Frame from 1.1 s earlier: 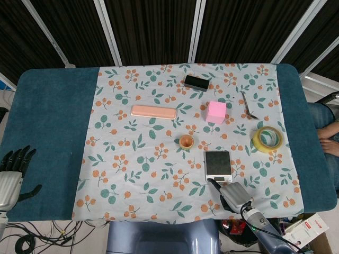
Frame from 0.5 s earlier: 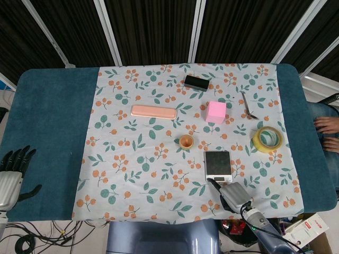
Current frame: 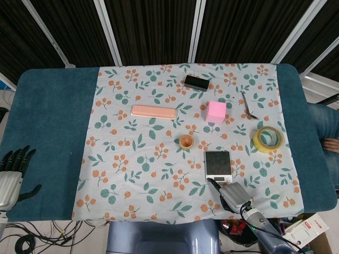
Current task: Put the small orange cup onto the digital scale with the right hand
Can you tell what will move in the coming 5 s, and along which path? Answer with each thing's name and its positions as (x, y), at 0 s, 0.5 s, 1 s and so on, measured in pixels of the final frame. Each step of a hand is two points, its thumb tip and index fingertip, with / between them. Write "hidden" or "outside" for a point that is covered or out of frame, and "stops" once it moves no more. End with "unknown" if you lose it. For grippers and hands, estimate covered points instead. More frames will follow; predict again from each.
small orange cup: (186, 142) (186, 142) (186, 142) (186, 142) (186, 142) (186, 142) (186, 142) (186, 142) (182, 142) (195, 145) (207, 154)
right robot hand: (222, 198)/(208, 179) (222, 198)/(208, 179) (221, 198)/(208, 179) (221, 195)/(208, 176) (220, 186)/(211, 164) (219, 161)/(212, 128) (201, 150)/(195, 120) (190, 153)/(183, 126) (183, 150)/(178, 134) (195, 153)/(190, 137) (208, 163)/(202, 146)

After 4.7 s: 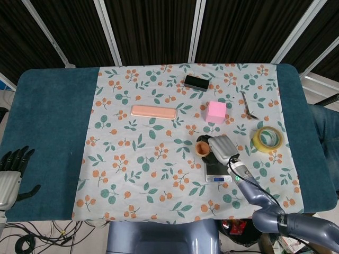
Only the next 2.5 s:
small orange cup: (202, 149) (211, 158) (213, 159) stops
right robot hand: (203, 158)/(197, 141) (212, 167)/(205, 149) (216, 169)/(208, 148) (221, 170)/(213, 140) (256, 167)/(253, 135) (284, 192)/(289, 159)

